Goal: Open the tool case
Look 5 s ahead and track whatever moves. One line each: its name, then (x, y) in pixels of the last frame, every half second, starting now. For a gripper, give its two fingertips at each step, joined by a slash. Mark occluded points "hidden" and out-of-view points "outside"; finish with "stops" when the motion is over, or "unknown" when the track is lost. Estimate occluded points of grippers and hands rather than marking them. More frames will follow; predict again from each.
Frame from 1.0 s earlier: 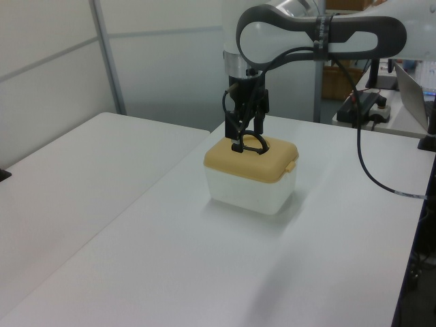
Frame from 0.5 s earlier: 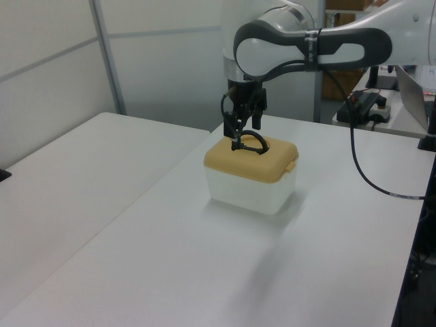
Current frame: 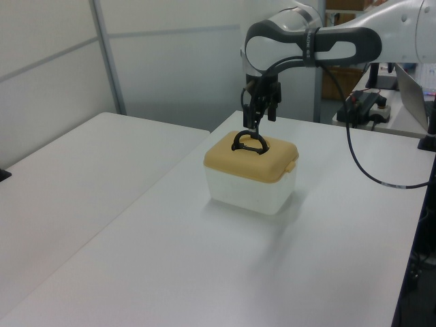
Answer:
yellow tool case lid with black handle: (251, 155) (251, 155) (251, 155) (251, 155) (250, 153) (233, 140) (205, 180) (199, 227) (197, 267) (196, 281) (184, 279)
gripper: (272, 121)/(256, 137) (263, 129)/(248, 146) (259, 132)/(247, 145) (254, 140)/(251, 144) (252, 141)/(251, 142) (237, 122)/(236, 123) (202, 162)/(201, 164) (200, 215)/(199, 217) (197, 250)/(196, 252) (195, 267)/(193, 269) (193, 249)/(184, 262)

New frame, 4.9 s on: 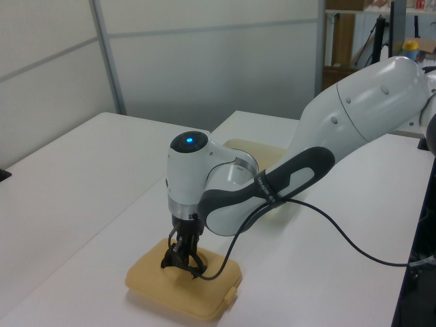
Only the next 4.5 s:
yellow tool case lid with black handle: (184, 278) (182, 287) (185, 290) (189, 287) stops
gripper: (192, 251)/(185, 262) (198, 239)/(182, 263) (201, 255)/(185, 283) (206, 222)/(188, 248) (233, 155)/(216, 174) (256, 129)/(239, 146) (265, 133)/(248, 150) (265, 133)/(248, 151) (264, 134)/(248, 151) (263, 130)/(246, 147)

